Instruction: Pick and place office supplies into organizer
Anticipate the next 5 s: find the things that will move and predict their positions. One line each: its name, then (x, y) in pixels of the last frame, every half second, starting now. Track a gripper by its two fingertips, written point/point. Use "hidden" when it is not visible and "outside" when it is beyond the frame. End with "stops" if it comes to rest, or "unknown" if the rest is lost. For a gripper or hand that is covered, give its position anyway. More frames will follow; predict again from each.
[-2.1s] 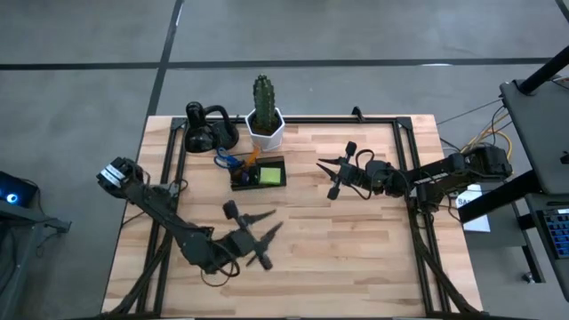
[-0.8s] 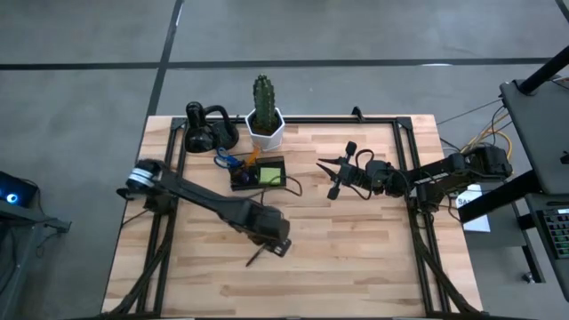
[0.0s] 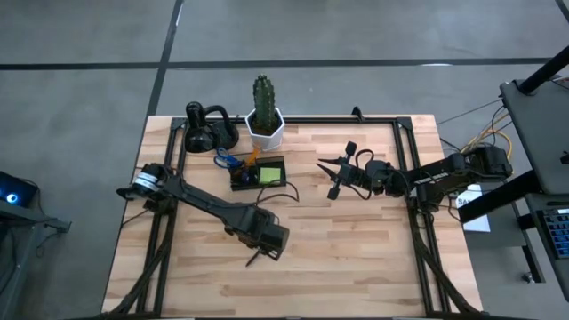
black pen: (256, 256) (256, 256) (256, 256) (257, 257) (258, 257) (260, 255) (269, 228) (278, 191) (263, 175) (241, 157) (232, 153)
robot's left gripper: (257, 243)/(264, 248) (252, 240)/(258, 245) (257, 247)/(264, 252) (259, 251)/(265, 256) (260, 253)/(260, 253) (261, 254)/(262, 255) (272, 231)/(273, 232) (276, 189)/(276, 189) (265, 170)/(266, 170) (242, 151)/(243, 151) (234, 149)/(234, 150)

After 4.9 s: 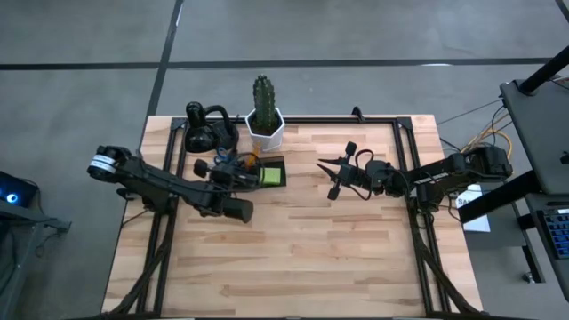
black pen: (232, 153) (233, 155) (236, 162) (237, 165) (237, 168) (237, 171) (237, 172) (237, 172) hidden hidden (237, 172)
robot's left gripper: (235, 149)/(235, 149) (234, 152)/(235, 152) (238, 153)/(238, 154) (240, 157)/(240, 157) (240, 159)/(242, 159) (237, 158)/(245, 160) (234, 152)/(243, 155) (283, 193)/(283, 197) (276, 185)/(276, 185) (243, 192)/(243, 192) (227, 194)/(227, 194)

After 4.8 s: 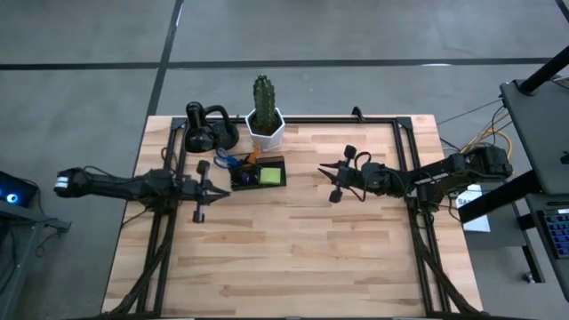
robot's right gripper: (317, 168)/(318, 165) (322, 182)/(322, 180) (337, 180)/(337, 178) (350, 187)/(350, 184) (357, 186)/(357, 184) stops

